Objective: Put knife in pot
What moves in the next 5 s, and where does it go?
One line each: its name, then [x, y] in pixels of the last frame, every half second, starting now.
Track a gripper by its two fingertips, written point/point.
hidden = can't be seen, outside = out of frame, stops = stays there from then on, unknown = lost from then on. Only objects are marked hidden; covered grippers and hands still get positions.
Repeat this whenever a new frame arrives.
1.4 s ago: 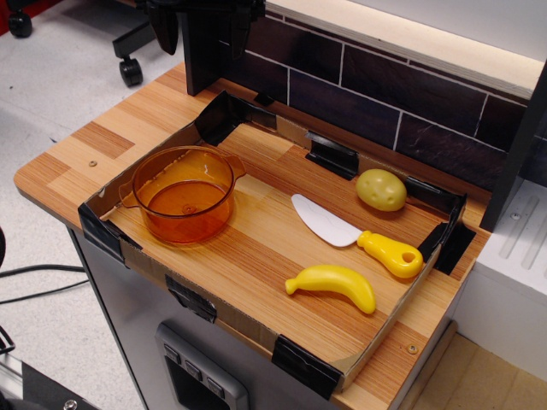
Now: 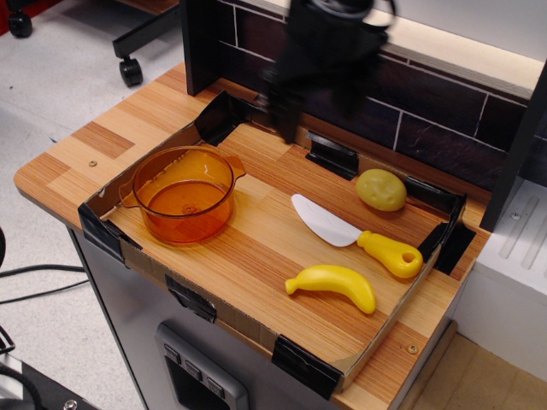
toy knife with white blade and yellow handle: [358, 237] [358, 237] [358, 237] [360, 236] [362, 235] [360, 220] [355, 196] [333, 172] [239, 151] [163, 138] [155, 155]
black robot gripper: [289, 142]/[349, 116] [349, 179]/[402, 149] [389, 241]/[441, 208] [387, 252]/[426, 222] [385, 264]/[412, 237] [385, 254]/[406, 227] [386, 231]/[407, 202] [368, 207]/[388, 177] [270, 182]/[292, 153] [190, 166]/[213, 138] [178, 184]/[203, 159]

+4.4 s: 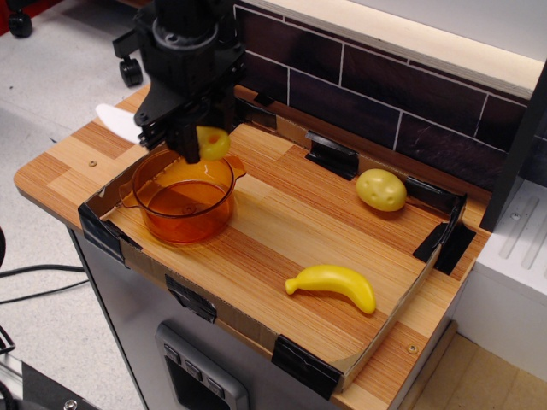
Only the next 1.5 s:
toy knife with white blade and yellow handle: [164, 135] [156, 151] [164, 169] [169, 177]
black robot gripper: [192, 162]/[215, 134] [180, 181]/[205, 155] [178, 186]/[222, 153] [184, 129]/[236, 91]

